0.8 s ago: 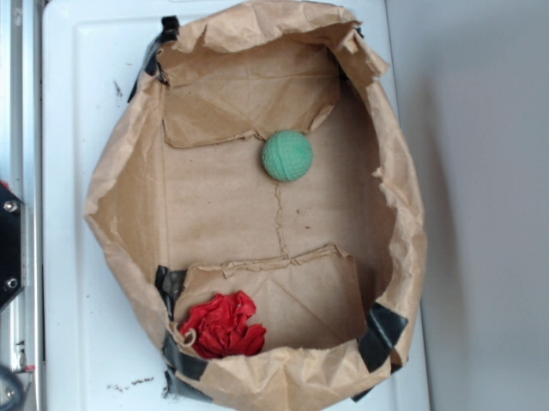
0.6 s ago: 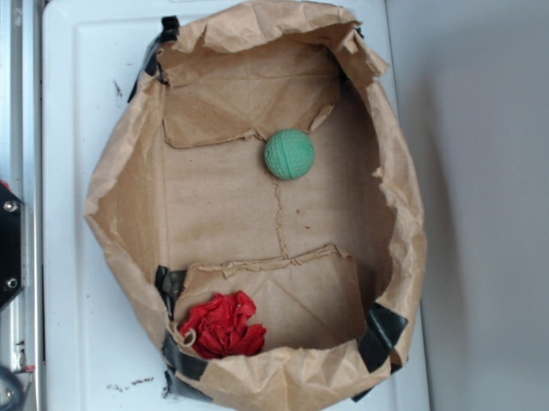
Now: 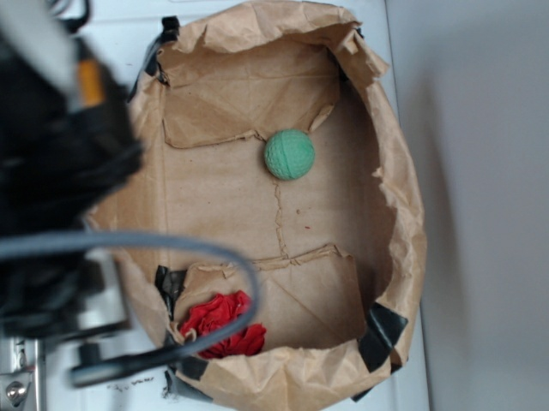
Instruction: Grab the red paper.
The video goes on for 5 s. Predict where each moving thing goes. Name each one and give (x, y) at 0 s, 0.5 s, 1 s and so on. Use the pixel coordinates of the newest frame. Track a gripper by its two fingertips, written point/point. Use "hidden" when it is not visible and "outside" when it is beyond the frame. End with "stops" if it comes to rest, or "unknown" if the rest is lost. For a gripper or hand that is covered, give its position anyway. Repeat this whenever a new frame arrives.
crumpled red paper: (223, 326) (223, 326) (223, 326) (220, 328) (220, 337) (224, 340) (225, 343) (233, 341) (240, 340) (242, 339) (246, 343)
robot's right gripper: (77, 137)/(98, 268) (188, 194)/(249, 271) (193, 227)/(248, 298) (205, 250)/(258, 308) (183, 307)/(233, 373) (184, 311)/(231, 372) (204, 326)/(238, 369) (219, 327)/(240, 354) (231, 237)/(249, 250) (230, 227)/(271, 254) (239, 310)/(295, 360)

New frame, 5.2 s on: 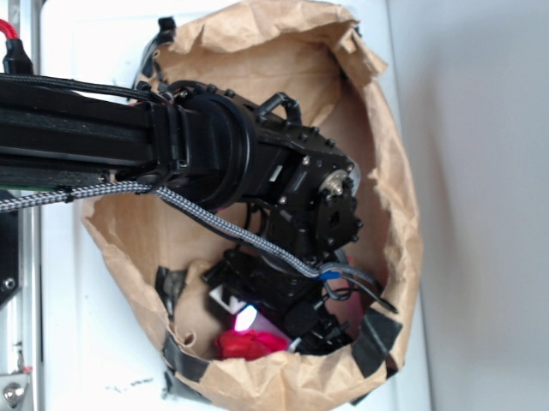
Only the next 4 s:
crumpled red paper: (250, 348) (230, 351) (230, 344) (230, 344) (230, 344) (219, 346) (208, 344) (213, 326) (242, 247)
robot's right gripper: (238, 326)/(292, 377) (223, 344)/(254, 377) (248, 260)/(266, 273) (264, 194)/(285, 203) (239, 275)/(285, 313) (187, 315)/(241, 374) (176, 330)/(215, 379) (196, 309)/(231, 348) (225, 220)/(271, 248)

